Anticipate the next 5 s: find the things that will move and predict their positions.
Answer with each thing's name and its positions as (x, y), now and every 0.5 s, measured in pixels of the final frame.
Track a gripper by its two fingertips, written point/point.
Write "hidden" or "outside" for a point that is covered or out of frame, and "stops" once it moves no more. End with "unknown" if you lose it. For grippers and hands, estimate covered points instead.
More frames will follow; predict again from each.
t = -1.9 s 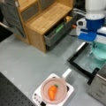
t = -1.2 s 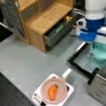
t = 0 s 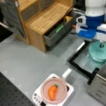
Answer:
gripper: (87, 42)/(100, 46) (87, 40)/(100, 44) (85, 38)/(99, 43) (79, 37)/(93, 43) (70, 40)/(83, 48) (65, 51)/(79, 60) (54, 62)/(69, 72) (47, 74)/(61, 84) (41, 85)/(54, 95) (41, 87)/(54, 97) (41, 87)/(54, 97)

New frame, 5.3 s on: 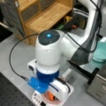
gripper: (41, 87)/(54, 97) (41, 86)/(54, 97) (43, 86)/(56, 97) (45, 84)/(58, 95) (45, 84)/(57, 95) (44, 87)/(56, 97) (45, 87)/(56, 97) (45, 87)/(57, 97) (47, 86)/(59, 96) (50, 87)/(58, 94) (52, 88)/(57, 93)

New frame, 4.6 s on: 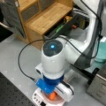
orange toy carrot: (54, 93) (54, 93) (54, 90) (54, 83) (53, 80) (53, 78) (55, 78) (55, 79) (54, 78) (56, 71) (65, 60)
gripper: (50, 87)/(58, 94) (52, 88)/(57, 93) (52, 85)/(58, 89) (52, 79)/(58, 83) (51, 75)/(56, 80) (54, 73)/(55, 80) (56, 75)/(53, 81) (55, 76)/(50, 81) (55, 75)/(49, 80) (56, 70)/(50, 75) (63, 57)/(58, 62)

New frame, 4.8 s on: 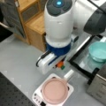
orange toy carrot: (60, 64) (73, 56) (84, 48) (91, 45) (98, 44) (104, 43) (103, 47) (102, 50) stops
gripper: (60, 63)/(54, 68) (70, 53)/(65, 57) (86, 44)/(81, 49) (91, 42)/(87, 46) (98, 41)/(95, 45) (104, 39)/(101, 43) (104, 40)/(102, 45) outside/(101, 47) outside/(101, 47) (97, 37)/(94, 46) (79, 36)/(81, 44)

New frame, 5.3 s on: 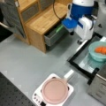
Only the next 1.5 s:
gripper: (72, 35)/(79, 43) (67, 36)/(77, 42) (65, 35)/(76, 42) (65, 35)/(76, 42)

